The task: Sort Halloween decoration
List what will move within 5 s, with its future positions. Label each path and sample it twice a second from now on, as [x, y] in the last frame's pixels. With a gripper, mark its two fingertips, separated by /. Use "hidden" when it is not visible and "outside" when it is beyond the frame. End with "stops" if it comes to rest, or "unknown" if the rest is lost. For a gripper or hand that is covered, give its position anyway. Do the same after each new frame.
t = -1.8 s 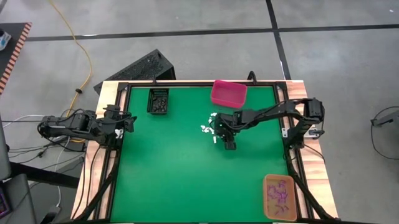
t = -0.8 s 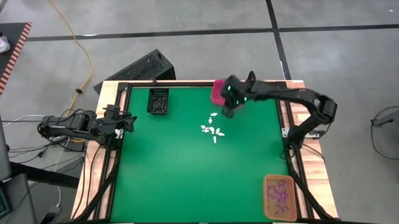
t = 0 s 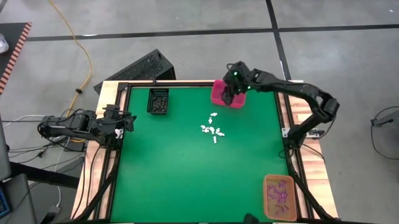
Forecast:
robot's right gripper: [220, 94]/[224, 89] [216, 126]/[218, 120] [219, 137]/[220, 130] [219, 138]/[221, 132] [221, 136]/[221, 135] [218, 122]/[218, 121] [223, 95]/[224, 94] [217, 98]/[222, 93] [210, 116]/[212, 109] [212, 118]/[214, 112] [215, 117]/[216, 116]

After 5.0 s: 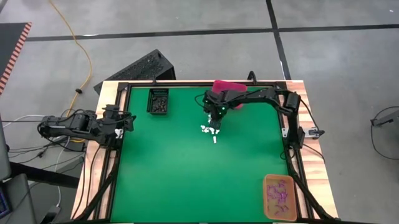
small white Halloween ornament: [211, 115] [208, 113] hidden hidden hidden hidden [226, 99] [224, 100] hidden hidden hidden
robot's left gripper: [131, 115]/[136, 116] [131, 115]/[136, 116] [131, 115]/[136, 117] [131, 115]/[136, 117] [132, 116]/[136, 117] [132, 116]/[136, 118] [133, 117]/[137, 119] [134, 118]/[139, 120] [139, 120]/[142, 122] stops
robot's right gripper: [215, 117]/[216, 116] [212, 115]/[212, 114] [215, 96]/[215, 96] [228, 88]/[229, 87] [226, 90]/[228, 88] [225, 89]/[227, 88] [227, 96]/[231, 93] [213, 98]/[217, 94] [201, 120]/[204, 114] [198, 123]/[201, 117] [210, 143]/[213, 139]

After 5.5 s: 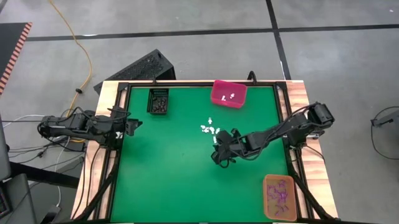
small white Halloween ornament: [214, 139] [214, 139] [211, 142] [204, 145] [206, 126] hidden hidden hidden [234, 101] stops
robot's left gripper: [139, 121]/[142, 122] [137, 118]/[141, 120] [137, 118]/[141, 120] [136, 126]/[140, 127] [136, 126]/[140, 128] [136, 126]/[139, 129] [133, 115]/[137, 117] [132, 113]/[137, 115] [131, 110]/[136, 111] [132, 113]/[137, 114] [133, 114]/[138, 116]
robot's right gripper: [212, 146]/[216, 142] [209, 144]/[216, 139] [214, 140]/[215, 139] [206, 148]/[207, 148] [206, 135]/[206, 134] [225, 93]/[226, 93] [228, 95]/[231, 94] [219, 97]/[226, 94] [221, 130]/[225, 124] [215, 138]/[216, 130] [217, 134]/[216, 127]

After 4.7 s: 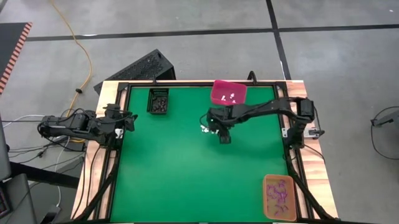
small white Halloween ornament: [218, 131] [218, 131] hidden hidden [209, 107] [216, 92] [222, 84] hidden hidden hidden [221, 90]
robot's right gripper: [218, 135]/[217, 128] [216, 133]/[215, 126] [218, 134]/[218, 131] [217, 132]/[217, 131] [211, 109]/[211, 108] [215, 93]/[215, 92] [229, 89]/[230, 88] [226, 92]/[233, 89] [211, 121]/[216, 117] [210, 131]/[217, 127] [213, 130]/[215, 129]

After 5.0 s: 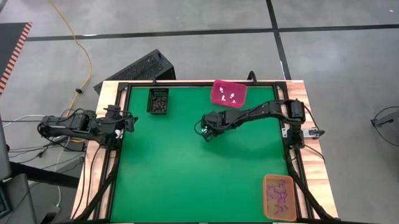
robot's right gripper: [213, 130]/[215, 129] [212, 127]/[212, 126] [219, 100]/[220, 100] [225, 91]/[231, 90] [211, 111]/[216, 107] [209, 115]/[214, 113] [208, 118]/[213, 115] [207, 122]/[213, 119] [210, 123]/[211, 122] [207, 110]/[207, 110] [227, 93]/[230, 93]

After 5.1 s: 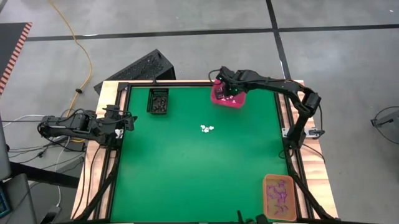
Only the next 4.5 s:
small white Halloween ornament: [211, 128] hidden hidden hidden hidden hidden hidden [227, 98] [229, 99] hidden
robot's right gripper: [226, 92]/[230, 91] [212, 109]/[217, 105] [210, 130]/[211, 124] [210, 131]/[211, 125] [213, 130]/[213, 129] [209, 116]/[209, 116] [227, 88]/[229, 87] [228, 92]/[234, 89] [228, 93]/[234, 91] [210, 110]/[213, 106]

